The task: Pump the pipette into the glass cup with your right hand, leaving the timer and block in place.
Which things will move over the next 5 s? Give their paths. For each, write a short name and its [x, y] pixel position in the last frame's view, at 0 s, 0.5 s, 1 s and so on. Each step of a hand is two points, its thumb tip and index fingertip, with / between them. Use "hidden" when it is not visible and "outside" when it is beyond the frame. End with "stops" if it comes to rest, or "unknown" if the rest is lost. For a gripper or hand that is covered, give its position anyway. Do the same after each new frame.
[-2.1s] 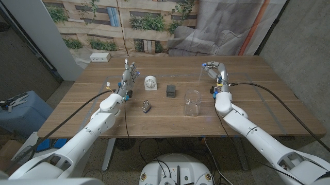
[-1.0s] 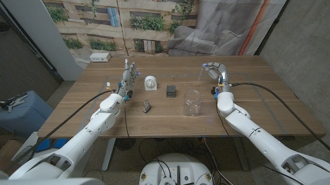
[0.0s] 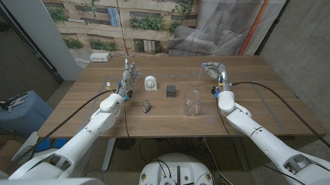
clear plastic pipette: [201, 73] [201, 72] [202, 71] [205, 70] [208, 70] [211, 69] [215, 70] [217, 71] [218, 72] [219, 74] [219, 77]
right robot hand: [204, 67]/[202, 64] [205, 66]/[203, 63] [206, 66]/[203, 63] [207, 65]/[205, 62] [209, 64]/[207, 61] [210, 64]/[208, 61] [211, 66]/[209, 65] [212, 69]/[209, 67] [213, 71]/[211, 70] [214, 73]/[211, 72] [214, 76]/[212, 74]

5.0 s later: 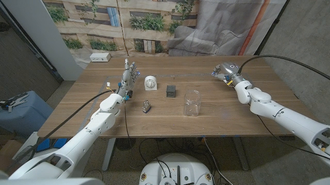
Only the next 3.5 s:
clear plastic pipette: [219, 77] [218, 80] [218, 82] [219, 85] stops
right robot hand: [214, 76]/[212, 74] [214, 78]/[212, 75] [213, 79]/[212, 75] [213, 81]/[211, 75] [212, 82]/[210, 74] [211, 80]/[211, 71] [211, 74]/[213, 67] [211, 68]/[216, 64]

